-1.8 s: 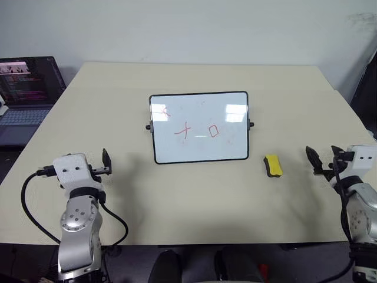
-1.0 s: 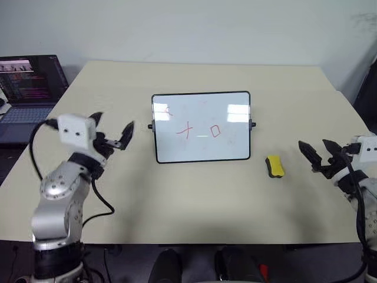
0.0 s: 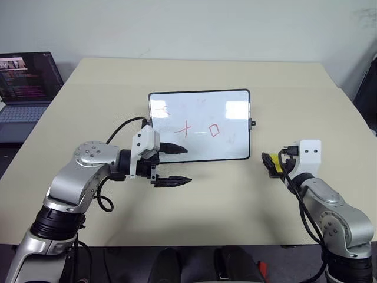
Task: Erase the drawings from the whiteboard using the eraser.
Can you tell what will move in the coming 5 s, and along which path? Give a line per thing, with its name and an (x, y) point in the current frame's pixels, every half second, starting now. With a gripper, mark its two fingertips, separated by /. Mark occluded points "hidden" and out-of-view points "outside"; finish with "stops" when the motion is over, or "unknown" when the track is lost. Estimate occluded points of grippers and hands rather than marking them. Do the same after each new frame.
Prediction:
yellow and black eraser: (273, 166) (273, 166) (274, 165) (276, 163) (266, 156) (222, 132) (180, 112) (166, 106) (165, 110) stops
left gripper: (188, 152)/(192, 180) (189, 153)/(193, 181) (189, 155)/(193, 183) (184, 158)/(191, 185) (167, 157)/(178, 180) (145, 147)/(160, 167) (128, 140)/(147, 157) (128, 137)/(147, 154) (128, 134)/(147, 151) stops
right gripper: (263, 153)/(286, 152) (262, 156)/(284, 154) (263, 157)/(282, 156) (267, 157)/(281, 155) (255, 151)/(270, 148) (210, 131)/(223, 124) (169, 115)/(180, 103) (158, 110)/(168, 98) (159, 115)/(167, 104) stops

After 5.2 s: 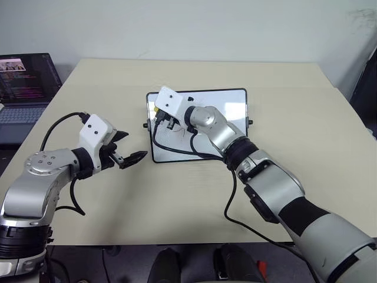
yellow and black eraser: (163, 112) (163, 118) (167, 119) (170, 118) (173, 120) (171, 117) (160, 119) (163, 109) (169, 110) (183, 120) (197, 137)
left gripper: (129, 133)/(148, 152) (131, 134)/(150, 152) (134, 135)/(152, 153) (132, 134)/(151, 152) (128, 131)/(148, 150) (128, 131)/(147, 149) (128, 131)/(147, 149) (129, 132)/(148, 150) (136, 132)/(154, 151) (145, 134)/(161, 155) (148, 139)/(162, 160)
right gripper: (157, 117)/(165, 106) (157, 123)/(165, 112) (161, 124)/(169, 112) (164, 123)/(172, 112) (167, 125)/(175, 114) (166, 122)/(173, 111) (155, 124)/(161, 112) (157, 114)/(164, 103) (162, 115)/(170, 103) (174, 125)/(184, 112) (187, 141)/(197, 128)

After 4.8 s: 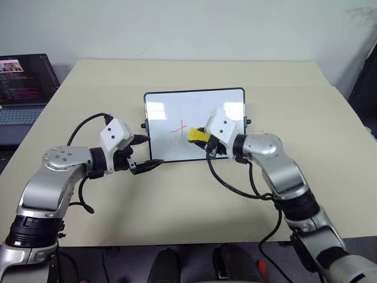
yellow and black eraser: (199, 137) (195, 137) (188, 124) (182, 134) (187, 134) (190, 129) (187, 130) (184, 129) (187, 121) (186, 139) (185, 139)
left gripper: (150, 139)/(164, 160) (144, 139)/(158, 160) (139, 144)/(153, 164) (140, 144)/(153, 165) (141, 144)/(154, 165) (144, 142)/(158, 163) (145, 143)/(158, 164) (141, 145)/(154, 166) stops
right gripper: (189, 141)/(199, 128) (184, 140)/(196, 128) (182, 128)/(190, 117) (175, 138)/(184, 127) (180, 139)/(188, 127) (183, 133)/(191, 122) (180, 134)/(188, 122) (178, 134)/(186, 123) (181, 127)/(188, 115) (181, 145)/(187, 133) (180, 145)/(185, 133)

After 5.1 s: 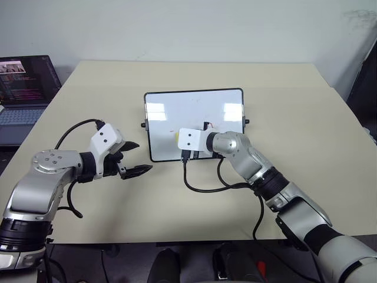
yellow and black eraser: (185, 139) (177, 139) (175, 140) (175, 141) (197, 138) (222, 134) (215, 139) (218, 140) (233, 142) (224, 145) (214, 144)
left gripper: (140, 146)/(153, 166) (140, 146)/(153, 166) (140, 147)/(152, 167) (139, 146)/(151, 167) (150, 145)/(161, 167) (164, 144)/(173, 167) (165, 146)/(174, 169) stops
right gripper: (180, 145)/(185, 133) (173, 146)/(177, 133) (171, 147)/(174, 133) (171, 148)/(174, 134) (191, 143)/(198, 131) (214, 137)/(224, 127) (209, 142)/(218, 132) (211, 142)/(221, 132) (226, 145)/(236, 134) (217, 148)/(227, 137) (207, 148)/(216, 137)

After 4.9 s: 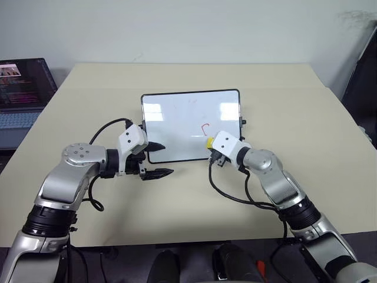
yellow and black eraser: (215, 146) (208, 140) (208, 136) (213, 130) (211, 142) (214, 137) (214, 138) (215, 135) (248, 150) (271, 162) (274, 163)
left gripper: (166, 147)/(174, 170) (164, 151)/(173, 173) (164, 152)/(173, 175) (164, 153)/(173, 175) (164, 153)/(173, 176) (163, 150)/(171, 173) (163, 150)/(172, 172) (164, 148)/(173, 171) (187, 146)/(193, 172) (216, 148)/(218, 177) (221, 149)/(223, 178)
right gripper: (209, 149)/(217, 139) (201, 143)/(210, 133) (202, 139)/(211, 129) (207, 133)/(215, 123) (204, 147)/(213, 135) (209, 141)/(216, 130) (208, 142)/(216, 131) (208, 139)/(217, 128) (239, 150)/(252, 143) (263, 159)/(278, 155) (263, 154)/(282, 152)

